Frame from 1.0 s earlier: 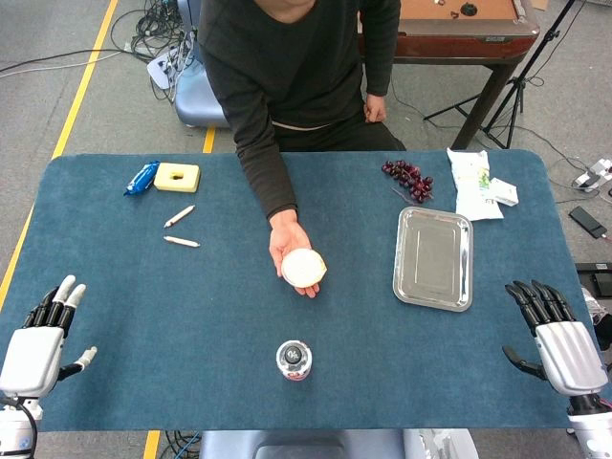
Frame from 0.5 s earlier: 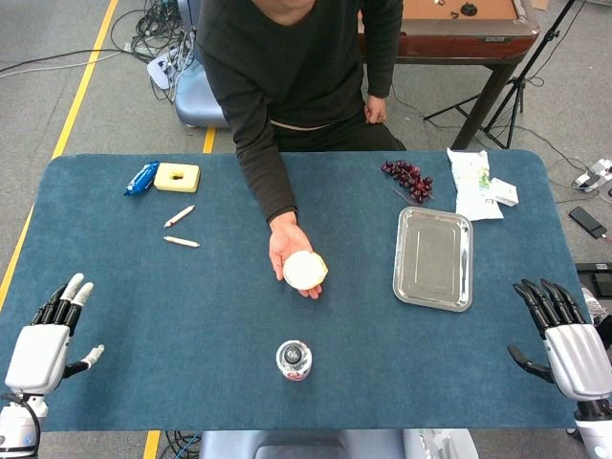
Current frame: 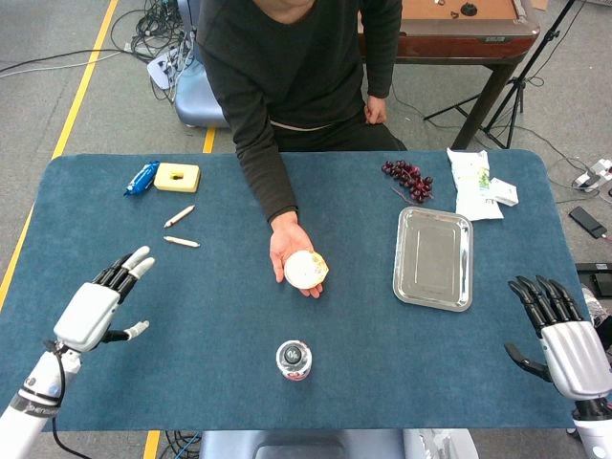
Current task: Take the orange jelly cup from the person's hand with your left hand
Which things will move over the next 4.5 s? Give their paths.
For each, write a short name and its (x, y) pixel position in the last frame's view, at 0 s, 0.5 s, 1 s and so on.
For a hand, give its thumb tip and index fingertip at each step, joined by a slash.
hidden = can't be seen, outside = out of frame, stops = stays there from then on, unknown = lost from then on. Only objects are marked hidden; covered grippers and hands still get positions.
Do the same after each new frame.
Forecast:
orange jelly cup: (305, 270) (304, 269) (304, 269) (305, 269) (306, 269) (304, 269) (265, 257) (217, 261) (224, 273) (223, 273)
left robot hand: (146, 323)/(152, 260) (229, 300)/(262, 248) (279, 298)/(320, 253) (295, 296)/(340, 257) (296, 292)/(336, 256) (296, 290)/(325, 253) (263, 277)/(283, 238) (216, 282)/(235, 242) (220, 289)/(241, 246) (195, 274)/(207, 219)
right robot hand: (506, 344)/(509, 282) (499, 345)/(500, 284) (500, 343)/(501, 282) (509, 346)/(511, 284) (516, 349)/(520, 286) (522, 350)/(527, 287) (518, 349)/(522, 286) (510, 347)/(513, 285) stops
human hand on the left: (279, 281)/(306, 295) (278, 280)/(305, 295) (279, 279)/(305, 295) (279, 279)/(305, 295) (279, 279)/(305, 295) (280, 278)/(306, 293) (281, 277)/(305, 286) (284, 275)/(306, 284) (281, 268)/(306, 282) (280, 268)/(307, 283)

